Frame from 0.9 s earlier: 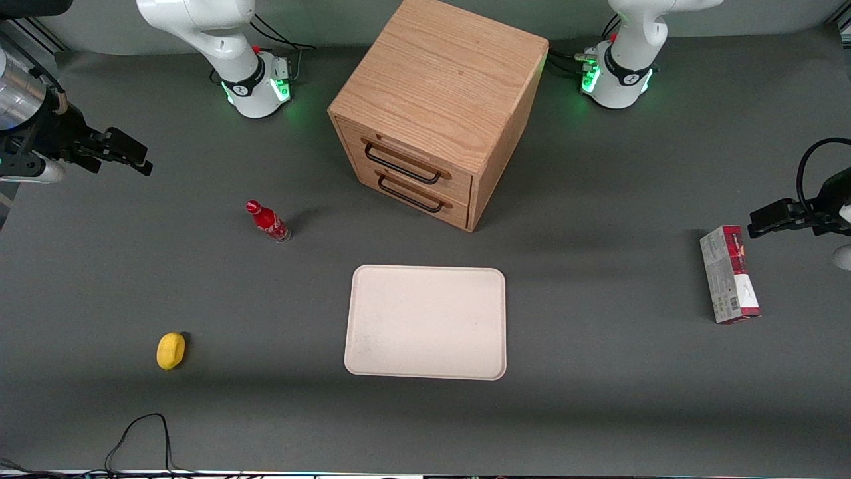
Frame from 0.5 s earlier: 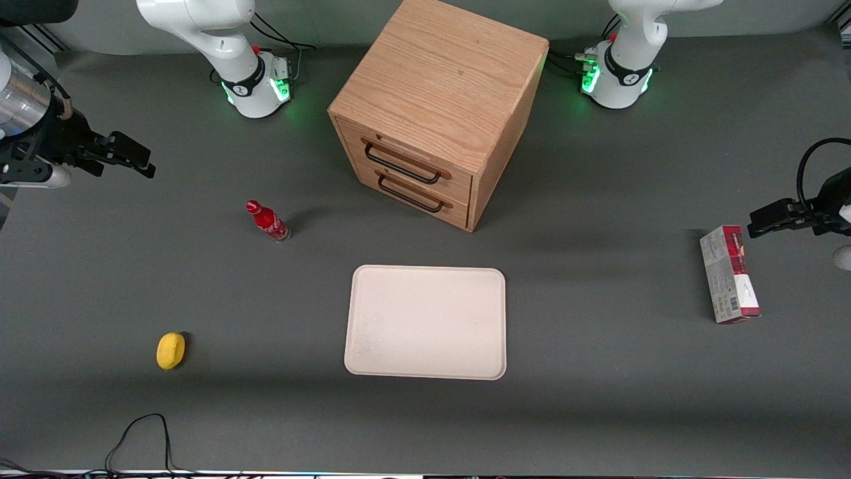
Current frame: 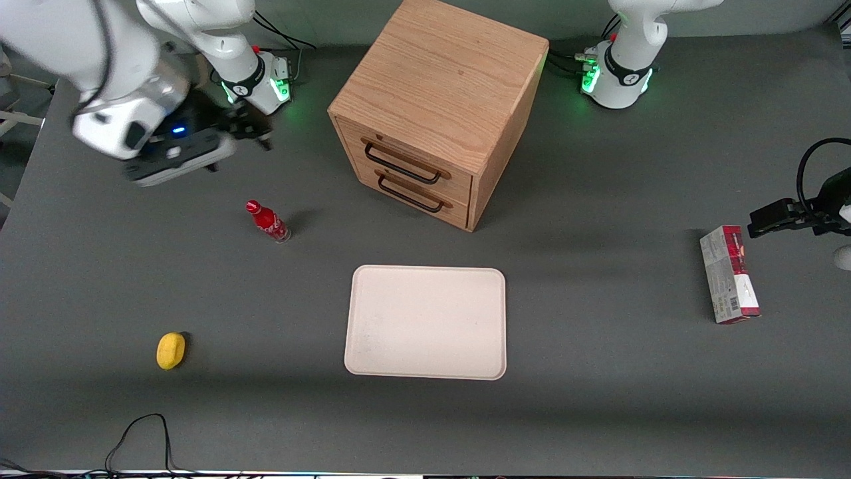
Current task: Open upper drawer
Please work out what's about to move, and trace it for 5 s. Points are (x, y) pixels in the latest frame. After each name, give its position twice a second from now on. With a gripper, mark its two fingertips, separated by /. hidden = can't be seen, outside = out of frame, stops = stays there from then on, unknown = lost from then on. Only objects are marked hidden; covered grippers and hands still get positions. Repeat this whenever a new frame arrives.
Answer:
wooden upper drawer with black handle: (428, 125) (428, 125) (428, 125) (428, 125) (428, 125) (422, 135) (404, 164) (382, 198) (377, 206) stops
left gripper: (270, 145)/(267, 128) (338, 92)/(324, 76) (395, 128)/(371, 112) (403, 142)/(384, 129) (405, 160)/(391, 152) (400, 177)/(387, 170) (381, 212)/(369, 205) (355, 252)/(342, 244) (316, 247)/(303, 236) (246, 216)/(237, 202) (176, 186)/(170, 169)

